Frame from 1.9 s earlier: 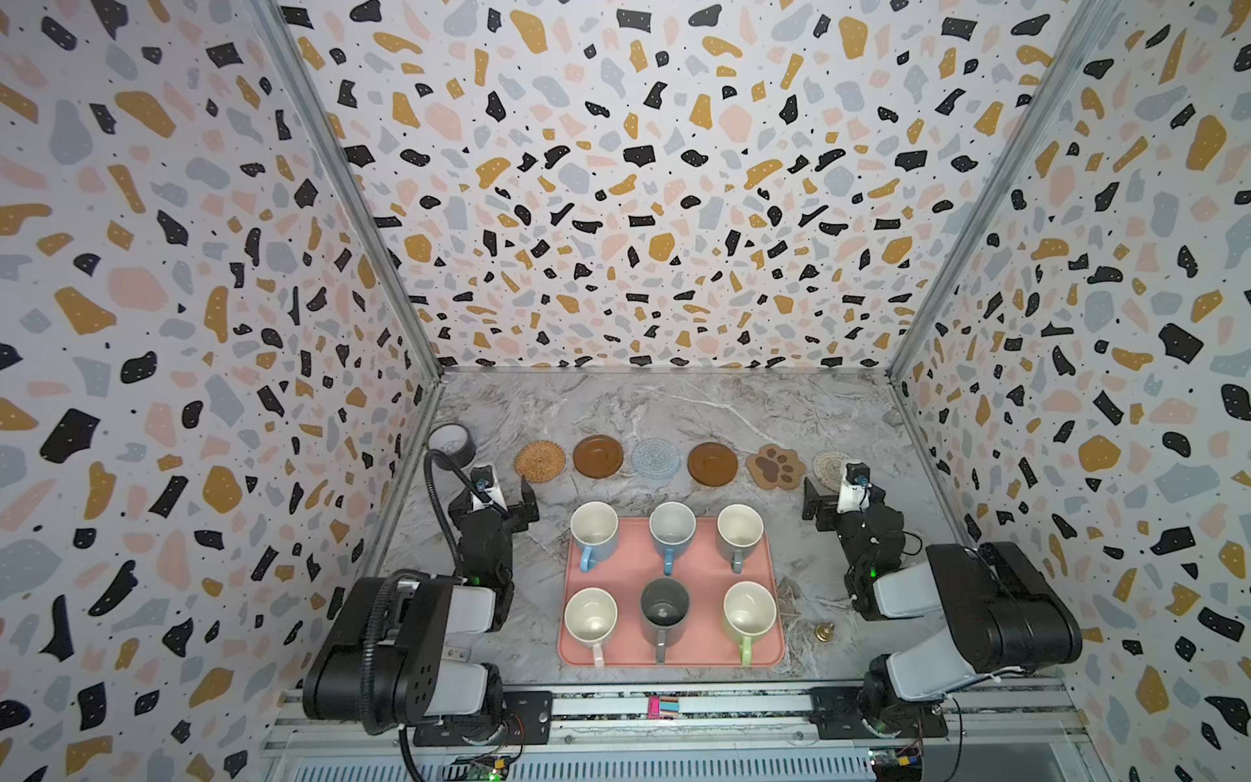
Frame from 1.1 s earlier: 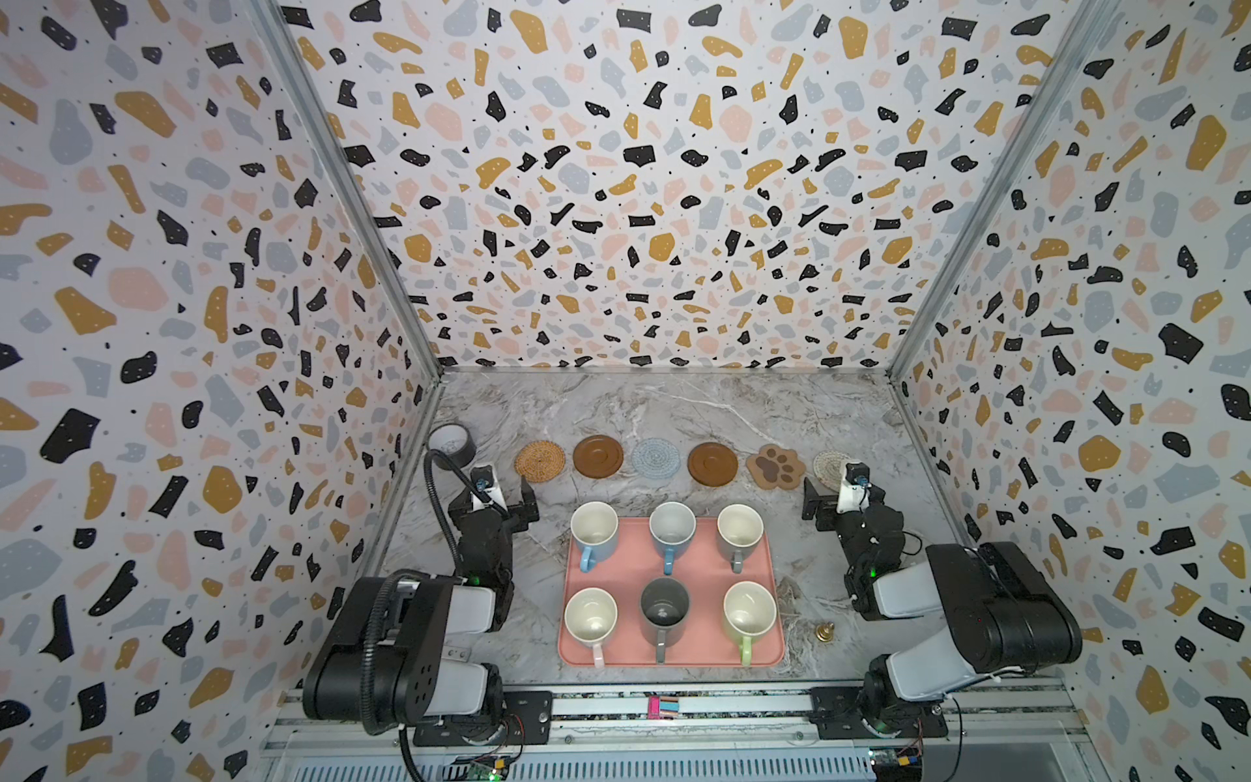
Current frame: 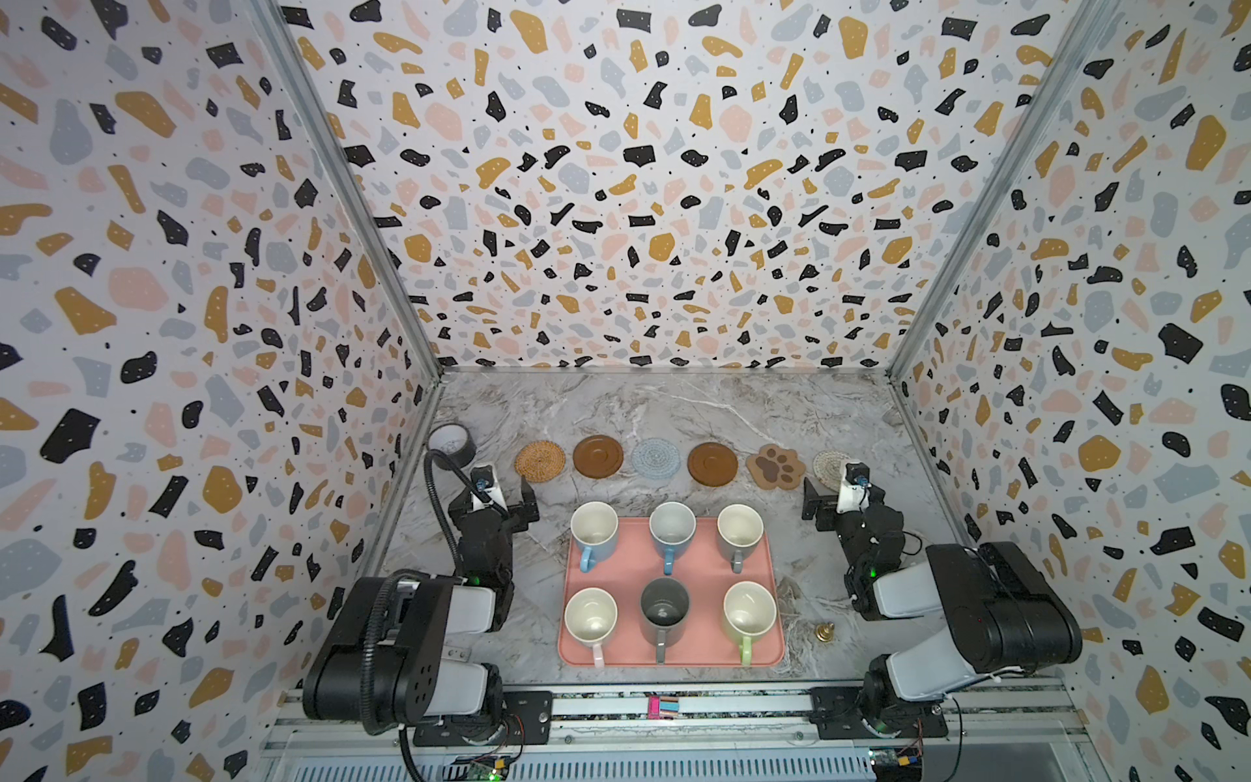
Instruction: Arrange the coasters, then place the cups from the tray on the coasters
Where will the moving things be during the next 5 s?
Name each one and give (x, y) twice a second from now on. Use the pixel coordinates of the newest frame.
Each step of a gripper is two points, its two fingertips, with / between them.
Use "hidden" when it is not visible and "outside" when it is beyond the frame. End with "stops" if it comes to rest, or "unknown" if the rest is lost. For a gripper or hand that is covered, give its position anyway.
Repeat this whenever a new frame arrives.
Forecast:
left gripper: (471, 479)/(524, 479) (469, 434)/(524, 436) (512, 420)/(559, 430) (553, 425)/(590, 438) (579, 423)/(611, 439) (595, 417)/(625, 433) (612, 411)/(639, 428) (619, 428)/(644, 445) (620, 432)/(645, 448) (621, 426)/(646, 442) (623, 418)/(648, 434)
right gripper: (807, 481)/(864, 481) (813, 461)/(868, 461) (794, 413)/(844, 405) (773, 445)/(814, 430) (756, 451)/(790, 433) (741, 439)/(771, 422) (727, 428)/(753, 411) (718, 426)/(744, 409) (713, 428)/(739, 411) (708, 428)/(733, 411) (703, 422)/(729, 405)

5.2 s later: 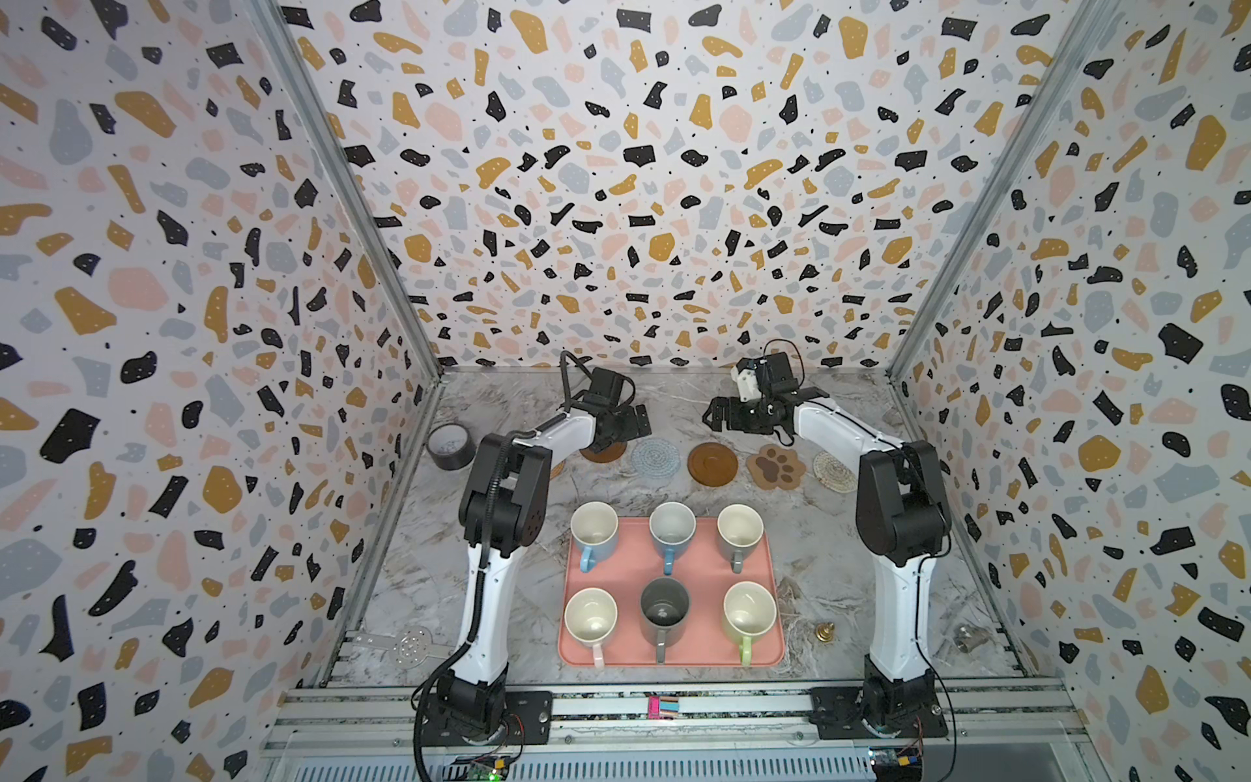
dark brown round coaster: (602, 444) (602, 430) (602, 421) stops
dark brown round coaster: (711, 463) (711, 463) (711, 463) (711, 463) (711, 463) (711, 463) (711, 463) (711, 455) (709, 436) (705, 426) (700, 418)
left gripper: (623, 414)/(649, 430) (622, 401)/(647, 416) (622, 393)/(645, 407) (621, 393)/(645, 406) (619, 388)/(643, 401) (615, 368)/(641, 379) stops
right gripper: (702, 418)/(727, 401) (702, 422)/(727, 405) (700, 422)/(725, 405) (699, 422)/(724, 404) (693, 421)/(718, 403) (687, 440)/(711, 420) (683, 455)/(707, 436) (682, 450)/(705, 431) (681, 430)/(702, 411) (674, 420)/(696, 402) (667, 413)/(689, 395)

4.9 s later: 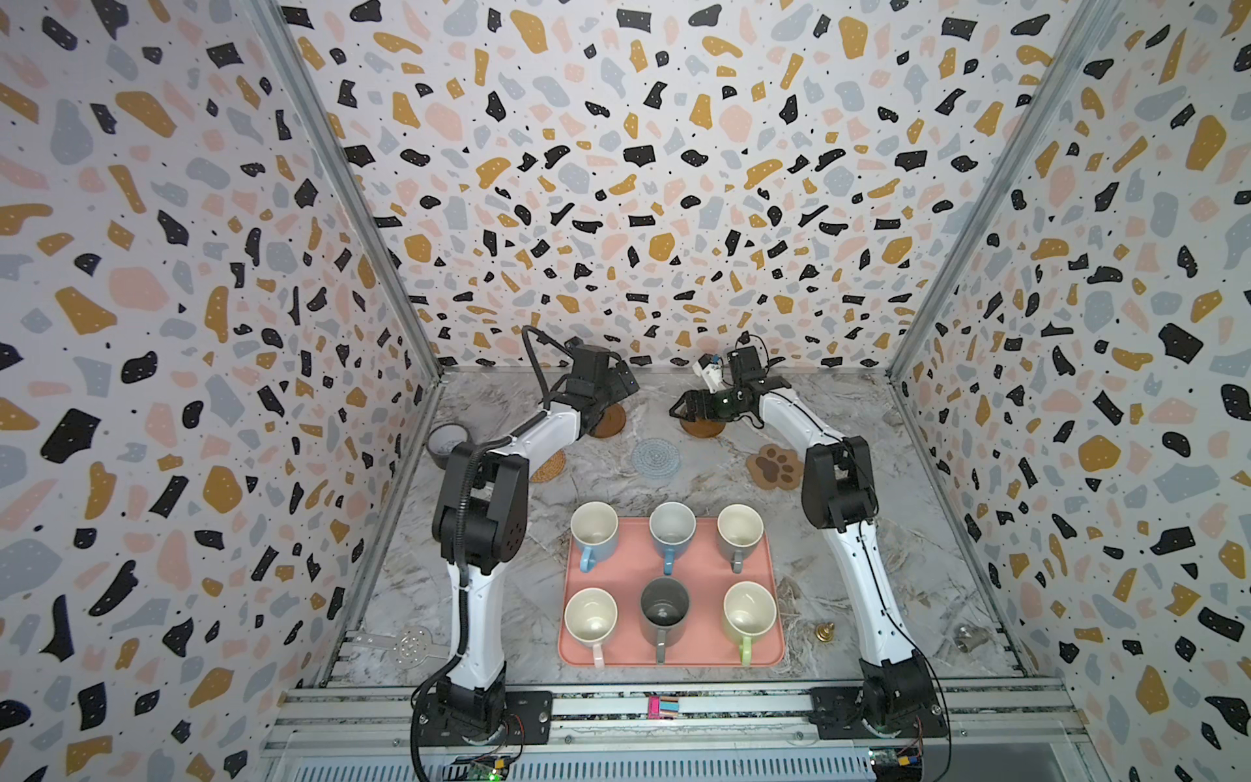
dark brown round coaster: (702, 418) (689, 420) (668, 424) stops
right gripper: (669, 413)/(690, 395) (658, 419)/(679, 399) (637, 427)/(656, 408) (635, 420)/(654, 403) (633, 413)/(652, 395) (631, 411)/(651, 393) (634, 410)/(653, 393) (651, 410)/(671, 392) (654, 417)/(674, 399) (663, 421)/(682, 402) (668, 424)/(687, 404)

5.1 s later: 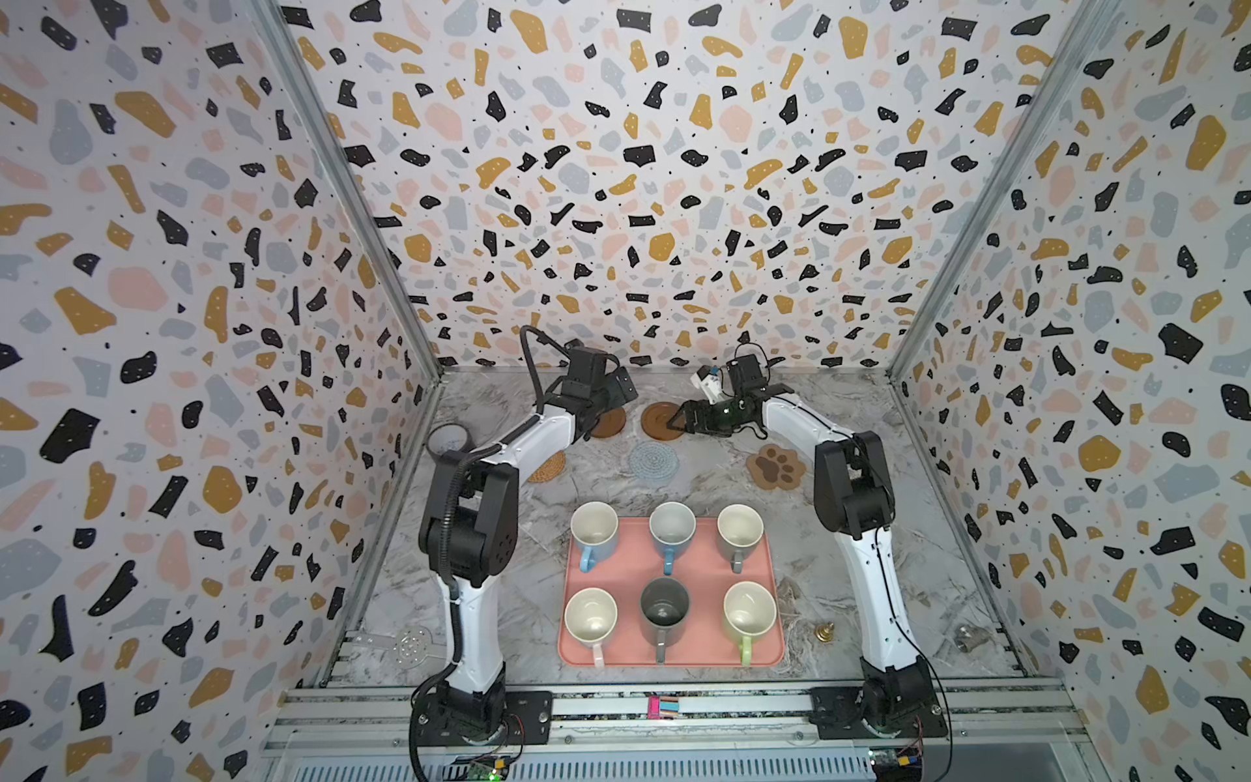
right gripper: (669, 424)/(688, 405) (667, 428)/(686, 409) (663, 427)/(683, 407) (661, 424)/(681, 405) (665, 418)/(686, 400) (672, 401)/(695, 387) (665, 399)/(688, 385) (664, 399)/(687, 385) (678, 397)/(701, 383) (719, 401)/(740, 382) (767, 443)/(788, 421)

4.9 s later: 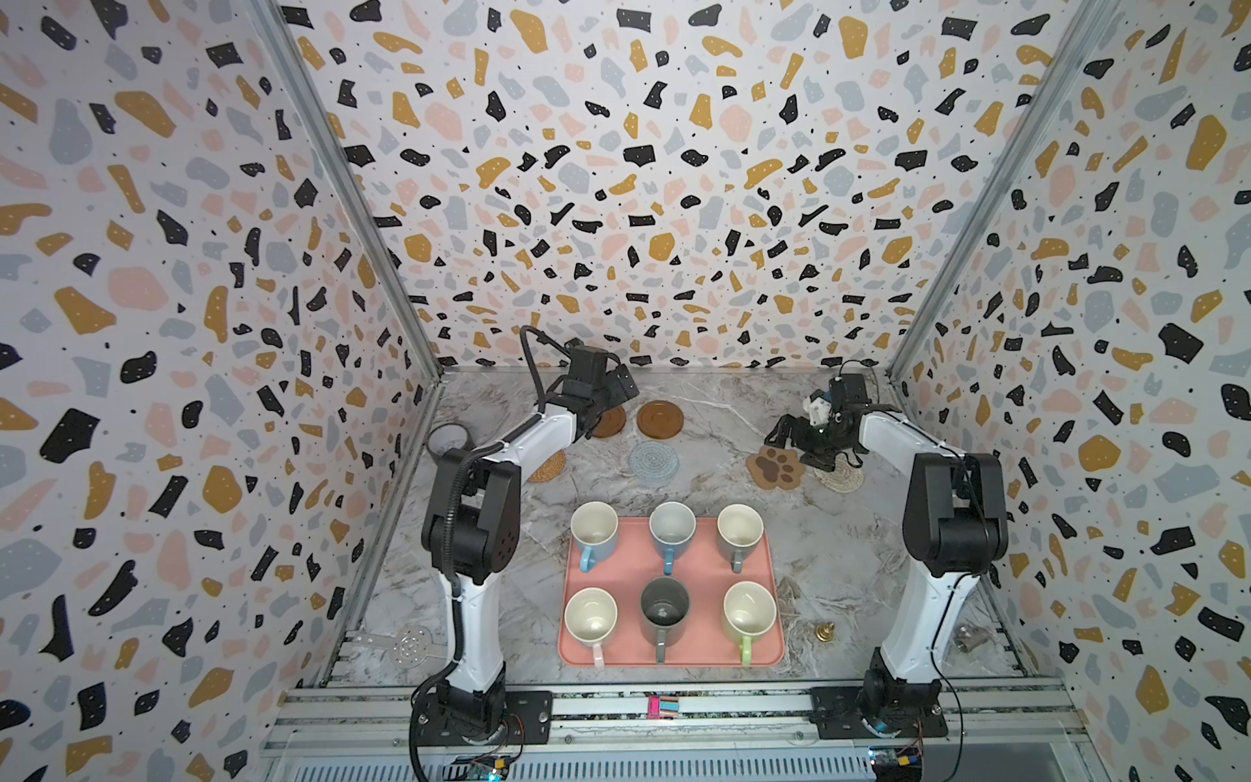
paw-shaped cork coaster: (776, 467) (776, 467) (776, 467) (769, 463) (758, 456) (737, 442) (729, 436) (729, 436) (726, 431) (723, 426) (722, 422)
right gripper: (764, 440)/(786, 418) (776, 453)/(797, 432) (777, 456)/(800, 436) (778, 462)/(784, 437) (780, 471)/(760, 438) (758, 457)/(741, 424) (753, 450)/(735, 416) (753, 454)/(735, 422) (742, 452)/(727, 418) (731, 450)/(719, 414) (726, 447)/(716, 413)

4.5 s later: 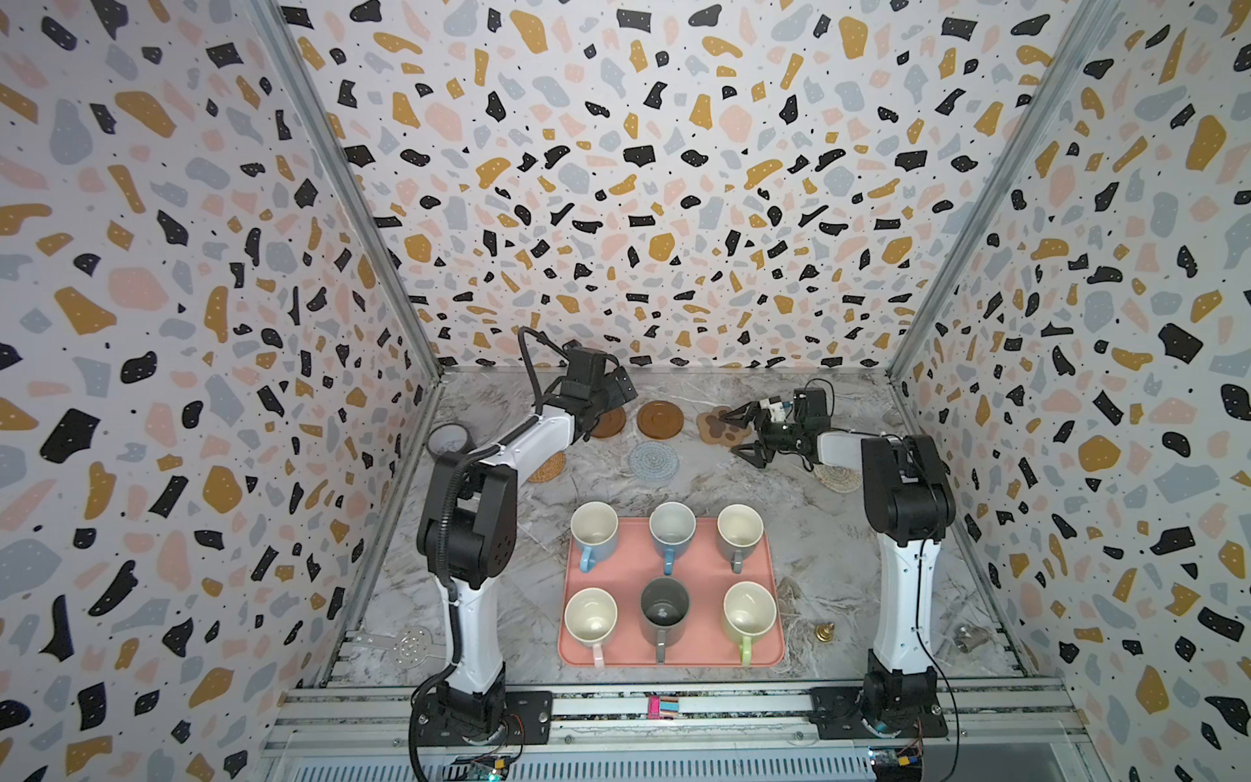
left gripper: (612, 381)/(637, 395) (612, 381)/(637, 395) (612, 381)/(637, 395) (612, 381)/(637, 395) (612, 381)/(637, 395) (609, 379)/(635, 393) (594, 369)/(622, 385) (573, 398)/(606, 413) (557, 420)/(594, 438) (540, 434)/(579, 452) (534, 432)/(573, 448)
right gripper: (731, 450)/(719, 414) (726, 447)/(716, 413) (721, 445)/(713, 411) (722, 436)/(713, 404) (747, 428)/(737, 396) (780, 431)/(763, 400) (792, 434)/(766, 409) (753, 407)/(730, 386) (706, 420)/(686, 401) (639, 424)/(643, 407) (623, 440)/(633, 420)

